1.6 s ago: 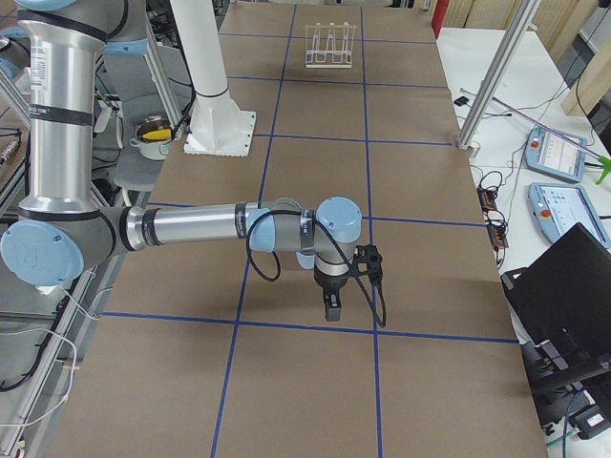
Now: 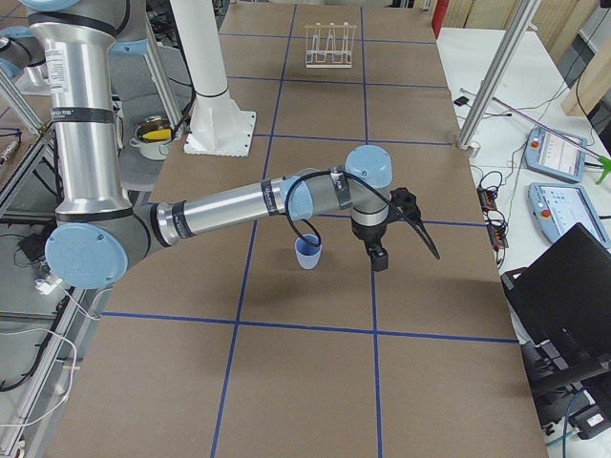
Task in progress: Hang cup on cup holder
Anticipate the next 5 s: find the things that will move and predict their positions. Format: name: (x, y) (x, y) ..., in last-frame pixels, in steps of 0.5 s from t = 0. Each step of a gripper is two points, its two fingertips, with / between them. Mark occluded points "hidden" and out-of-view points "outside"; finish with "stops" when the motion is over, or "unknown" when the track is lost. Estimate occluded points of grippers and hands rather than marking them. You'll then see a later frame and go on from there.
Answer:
light blue cup: (307, 252) (307, 252) (307, 253) (307, 252) (308, 247) (309, 243) (337, 208) (365, 168) (363, 124) (350, 86) (331, 60)
robot's left gripper: outside outside outside outside outside outside outside outside outside (356, 10)/(351, 2) (339, 23)/(337, 7)
robot's right gripper: (362, 241)/(375, 269) (347, 228)/(362, 253) (321, 238)/(333, 263) (308, 240)/(319, 262) (305, 249)/(310, 258) (313, 248)/(314, 249) (345, 218)/(346, 219) (366, 176)/(367, 177) (367, 133)/(367, 134) (354, 101)/(354, 102) (335, 72)/(335, 74)

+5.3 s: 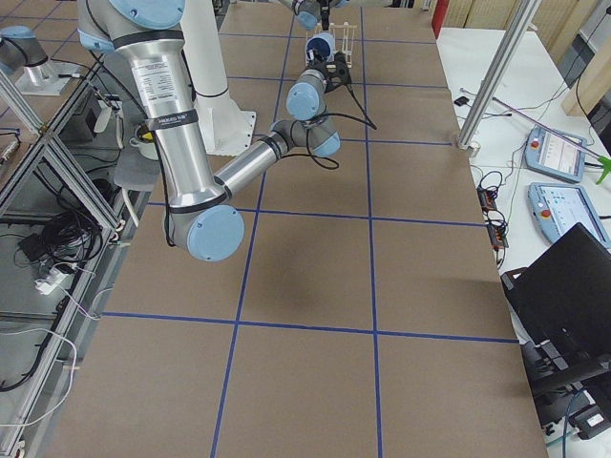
light blue cup: (321, 47) (309, 38) (298, 30) (295, 28) (296, 28) (296, 28) (296, 28) (296, 28) (296, 28) (295, 28) (304, 29)
robot's left gripper: (325, 30)/(324, 8) (312, 31)/(313, 5) (309, 31)/(311, 5) (307, 33)/(309, 7) (303, 35)/(305, 9) (300, 36)/(303, 11) stops
robot's right gripper: (324, 62)/(324, 63) (309, 50)/(309, 51) (301, 45)/(301, 46) (298, 43)/(299, 44) (299, 44)/(299, 45) (300, 44)/(300, 46) (299, 44)/(300, 45) (299, 43)/(300, 45) (299, 36)/(307, 55) (308, 52)/(318, 76) (336, 81)/(343, 108)

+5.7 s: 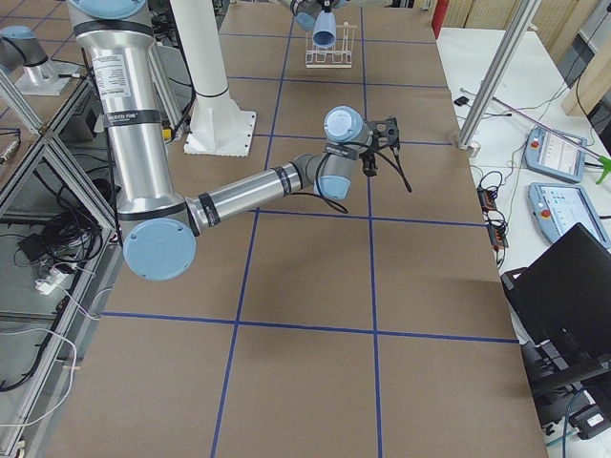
light blue cup: (325, 30) (343, 15) (355, 9) (362, 7) (361, 10) (358, 15) (352, 20) (346, 25) (345, 28) (348, 33) (350, 40)
robot's left gripper: (328, 29)/(327, 14) (346, 13)/(344, 2) outside (363, 0)/outside (360, 5)/(356, 5) (358, 8)/(355, 11) (353, 7)/(350, 13) (347, 16)/(343, 22) (346, 19)/(342, 26) (350, 24)/(347, 31) (353, 32)/(349, 39)
robot's right gripper: (370, 144)/(374, 171) (373, 196)/(379, 223) (365, 245)/(376, 273) (358, 266)/(371, 294) (354, 269)/(367, 299) (348, 276)/(358, 306) (343, 283)/(351, 315) stops

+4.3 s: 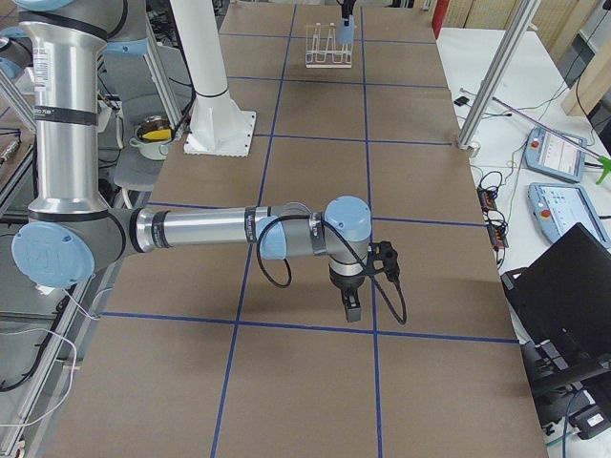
light blue cup: (346, 30) (350, 37) (350, 42) (349, 47) stops
robot's left gripper: (347, 21)/(344, 28) (352, 29)/(349, 35) (351, 35)/(348, 41) (350, 39)/(346, 45) (352, 37)/(346, 45) (360, 23)/(355, 32) outside/(360, 4) outside outside stops
robot's right gripper: (343, 283)/(350, 316) (343, 283)/(350, 316) (343, 284)/(351, 316) (343, 284)/(350, 317) (343, 285)/(350, 317) (341, 288)/(349, 321) (340, 298)/(347, 330) (340, 298)/(347, 330) (342, 290)/(349, 322) stops

